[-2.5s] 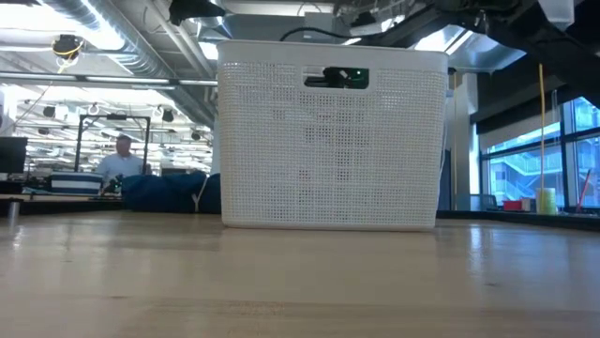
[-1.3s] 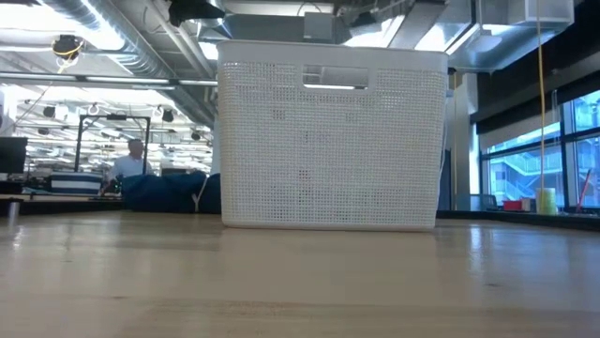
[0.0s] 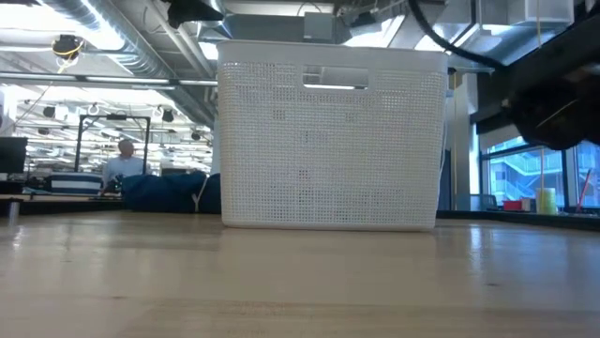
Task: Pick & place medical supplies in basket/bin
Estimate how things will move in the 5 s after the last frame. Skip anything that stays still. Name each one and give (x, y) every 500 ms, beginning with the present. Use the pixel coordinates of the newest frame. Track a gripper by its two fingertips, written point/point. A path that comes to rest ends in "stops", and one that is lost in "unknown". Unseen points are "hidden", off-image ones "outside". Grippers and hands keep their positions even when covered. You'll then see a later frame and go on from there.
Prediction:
robot's left gripper: (222, 16)/outside (222, 16)/outside (222, 15)/outside (222, 16)/outside (221, 19)/(225, 2) (214, 27)/(223, 14) stops
robot's right gripper: outside outside outside (336, 14)/(337, 15) (345, 139)/(344, 139) (341, 172)/(340, 172) (347, 188)/(345, 186) (356, 168)/(351, 162) (318, 86)/(329, 89) (315, 2)/(338, 24) outside

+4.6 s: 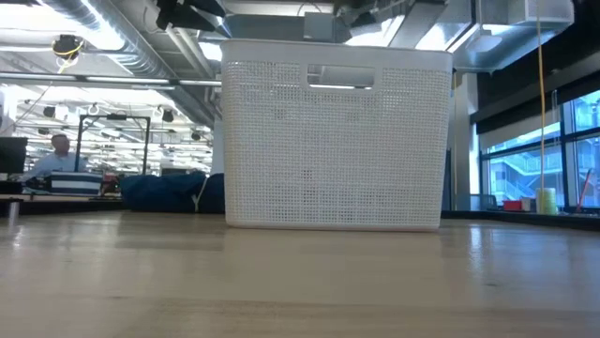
robot's left gripper: (214, 28)/(223, 15) (216, 26)/(224, 11) (216, 26)/(225, 12) (218, 29)/(226, 14) (221, 36)/(230, 21) (231, 58)/(242, 44) (266, 61)/(272, 39) outside outside stops
robot's right gripper: outside/(348, 5) outside outside outside outside outside outside outside outside outside outside

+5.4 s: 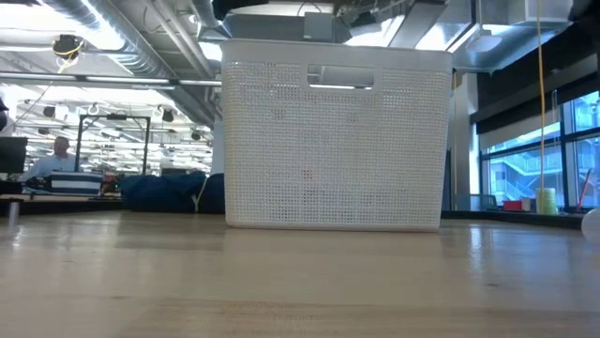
translucent white plastic bottle: (593, 226) (596, 226) hidden hidden (592, 210) hidden hidden hidden hidden hidden hidden
robot's left gripper: outside outside (265, 3)/outside (262, 11)/outside (258, 15)/outside outside outside outside outside outside outside

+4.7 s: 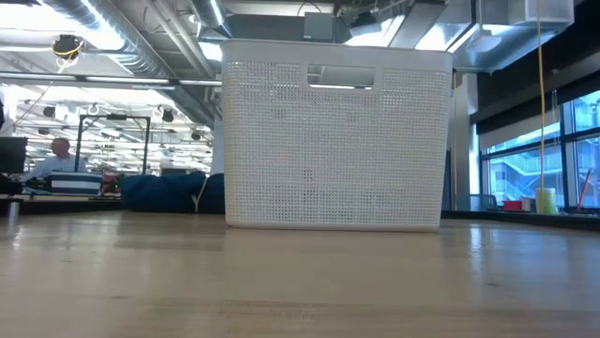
robot's right gripper: outside outside outside outside outside outside outside outside outside outside (305, 70)/(310, 76)

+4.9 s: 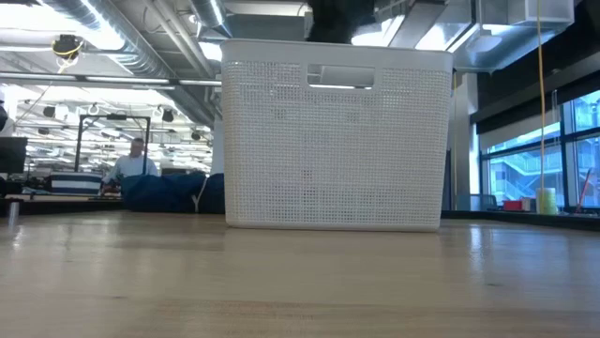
robot's right gripper: (299, 47)/(304, 54) (315, 124)/(317, 128) (317, 156)/(318, 157) (317, 169)/(319, 171) (316, 169)/(319, 171) (315, 168)/(317, 170) (315, 167)/(318, 171) (309, 134)/(316, 142) (312, 71)/(322, 87) outside outside

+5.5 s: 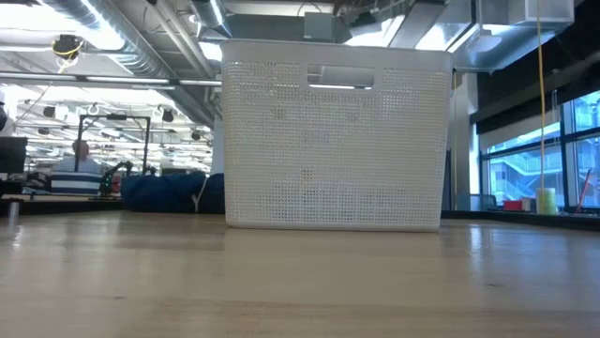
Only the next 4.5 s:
robot's left gripper: outside (230, 13)/outside (234, 18)/(241, 3) (234, 13)/outside outside outside outside outside outside outside

